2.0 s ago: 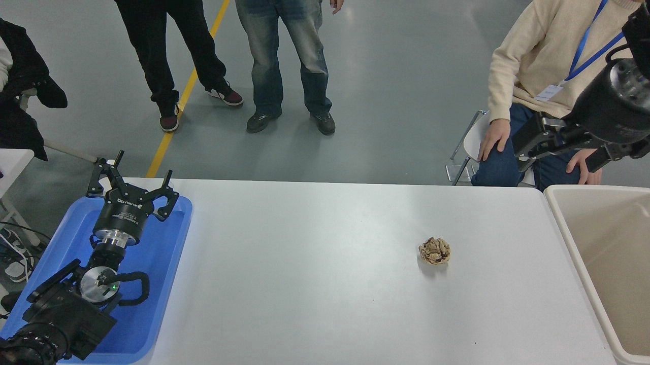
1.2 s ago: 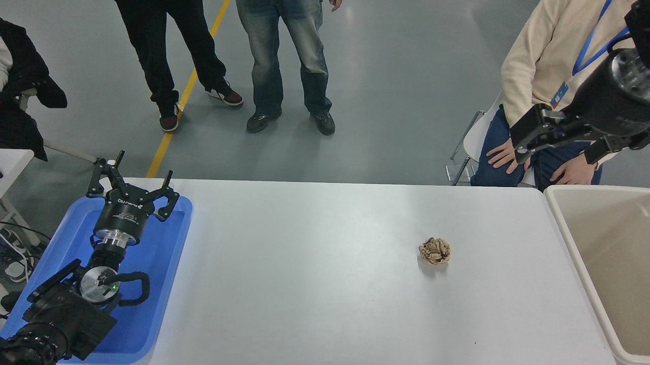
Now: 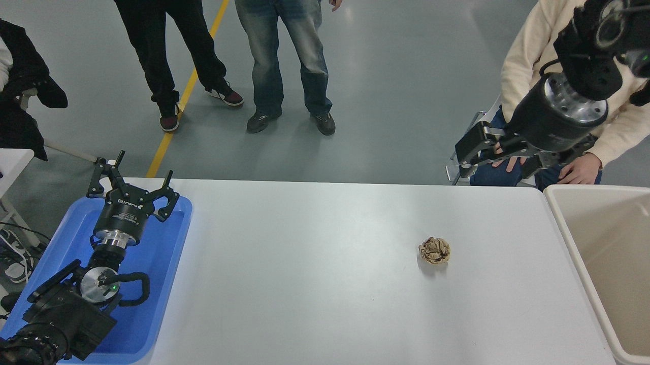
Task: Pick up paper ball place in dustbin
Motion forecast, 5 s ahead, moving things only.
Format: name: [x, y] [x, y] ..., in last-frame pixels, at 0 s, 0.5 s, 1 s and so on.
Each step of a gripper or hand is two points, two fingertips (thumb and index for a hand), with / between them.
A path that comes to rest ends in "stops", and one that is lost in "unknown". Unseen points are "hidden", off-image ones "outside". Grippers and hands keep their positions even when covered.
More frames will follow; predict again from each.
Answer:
crumpled brown paper ball: [435, 251] [435, 251] [435, 251] [435, 251] [435, 251] [435, 251] [435, 251] [437, 251] [436, 249] [461, 252] [489, 237]
seated person's left hand: [523, 163]/[509, 171] [523, 163]/[509, 170] [523, 162]/[510, 168] [523, 164]/[509, 170] [523, 164]/[509, 170] [523, 164]/[509, 170] [523, 164]/[509, 170] [523, 164]/[509, 170] [523, 164]/[509, 170] [537, 130]/[531, 139] [566, 88]/[567, 102]
seated person's right hand: [560, 177]/[560, 184] [560, 177]/[560, 184] [561, 173]/[559, 183] [562, 175]/[558, 184] [562, 175]/[558, 184] [562, 175]/[558, 184] [562, 175]/[558, 184] [562, 175]/[558, 184] [562, 175]/[558, 184] [603, 95]/[591, 98] [625, 36]/[615, 44]
robot's right gripper: [466, 169]/[522, 170] [416, 186]/[461, 186] [404, 226]/[443, 223] [411, 231]/[445, 229] [415, 241]/[450, 240] [418, 242]/[452, 242] [420, 244]/[455, 244] [436, 249]/[436, 249] [434, 247]/[434, 247] [452, 247]/[452, 247] [485, 236]/[485, 236]

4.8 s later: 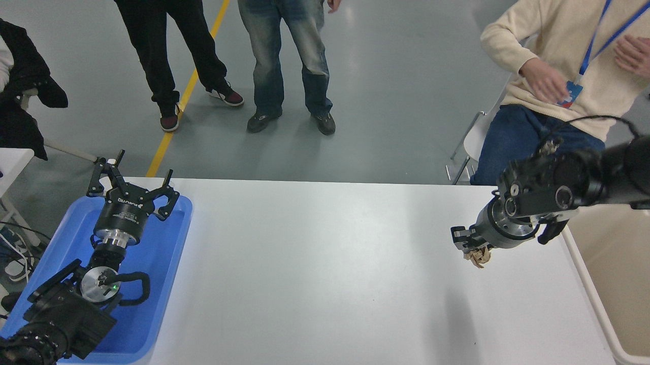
crumpled brown paper ball: [476, 252] [507, 216] [522, 176] [550, 174] hidden hidden hidden hidden [648, 280] hidden hidden
seated person's left hand: [566, 88]/[567, 102] outside outside outside outside outside outside outside outside [631, 2]/[637, 0] [633, 6]/[639, 0]
robot's right gripper: [473, 246]/[473, 246] [503, 208]/[503, 208] [517, 170]/[517, 170] [570, 172]/[570, 172] outside outside outside outside outside outside [643, 224]/outside

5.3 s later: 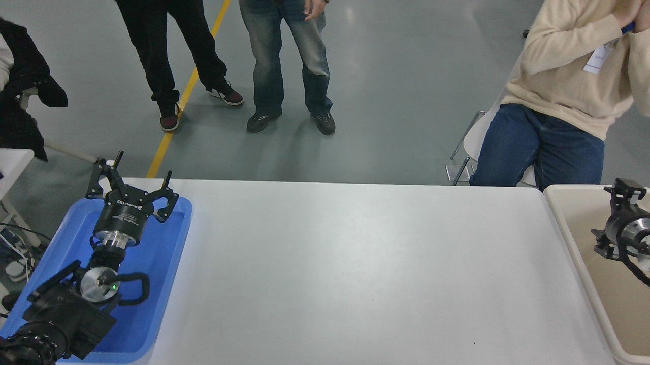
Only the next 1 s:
seated person's left hand: [635, 10]/[641, 0] [583, 78]/[582, 76] [532, 146]/[523, 151]
seated person's right hand: [643, 7]/[648, 0] [603, 81]/[607, 83] [563, 156]/[567, 166]
robot's right gripper: [611, 193]/[599, 232] [567, 155]/[532, 183] [522, 153]/[488, 178]

